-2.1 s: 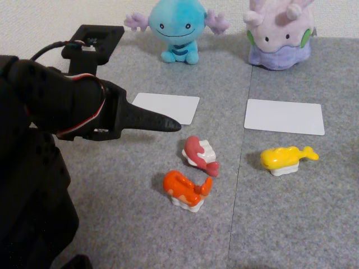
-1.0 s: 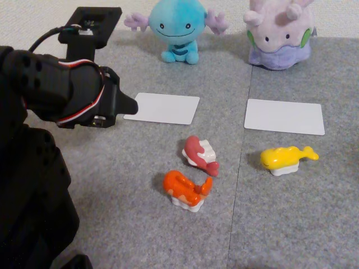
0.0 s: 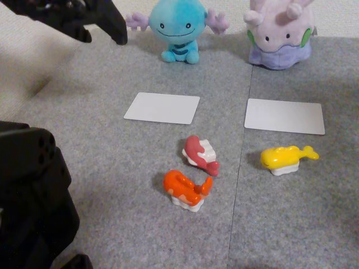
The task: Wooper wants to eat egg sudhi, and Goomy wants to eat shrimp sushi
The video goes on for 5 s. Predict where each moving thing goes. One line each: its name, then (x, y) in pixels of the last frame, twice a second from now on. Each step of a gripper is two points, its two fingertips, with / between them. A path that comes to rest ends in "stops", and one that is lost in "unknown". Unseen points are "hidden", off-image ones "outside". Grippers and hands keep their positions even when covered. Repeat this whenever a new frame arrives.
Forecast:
yellow egg sushi toy: (287, 160) (287, 160) (287, 160) (287, 160) (287, 160) (287, 160) (287, 160) (286, 159) (282, 155) (284, 119) (238, 46)
gripper: (97, 46)/(110, 46) (170, 58)/(184, 59) (228, 115)/(253, 126) (247, 108)/(269, 123) (250, 137)/(282, 163) (260, 136)/(288, 158) (260, 155)/(285, 176) (269, 162)/(282, 174) (269, 161)/(271, 163) (270, 154)/(271, 155) (238, 44)/(240, 44)

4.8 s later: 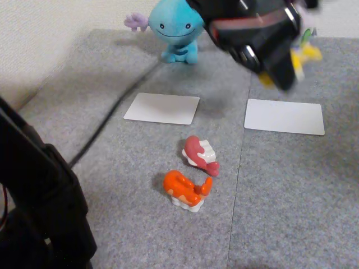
yellow egg sushi toy: (287, 67) (164, 15) (150, 64) (155, 95) (171, 104) (172, 104) (173, 103) (173, 103) (173, 103) (173, 103) hidden
gripper: (276, 86)/(278, 87) (156, 26)/(158, 27) (139, 85)/(140, 85) (142, 108)/(144, 108) (168, 117)/(170, 118) (169, 116)/(192, 119) (171, 89)/(207, 92) (147, 64)/(191, 55) (109, 99)/(158, 79) (125, 144)/(173, 121) (142, 191)/(188, 166)

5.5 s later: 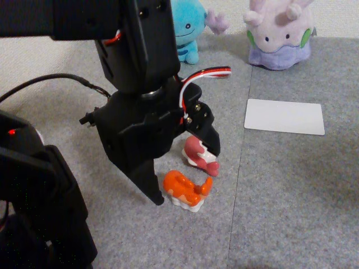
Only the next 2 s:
orange shrimp sushi toy: (187, 191) (187, 191) (187, 191) (176, 197) (172, 199)
gripper: (161, 204)/(201, 173) (158, 222)/(198, 190) (164, 224)/(190, 203) (160, 228)/(178, 215) (160, 225)/(162, 224)

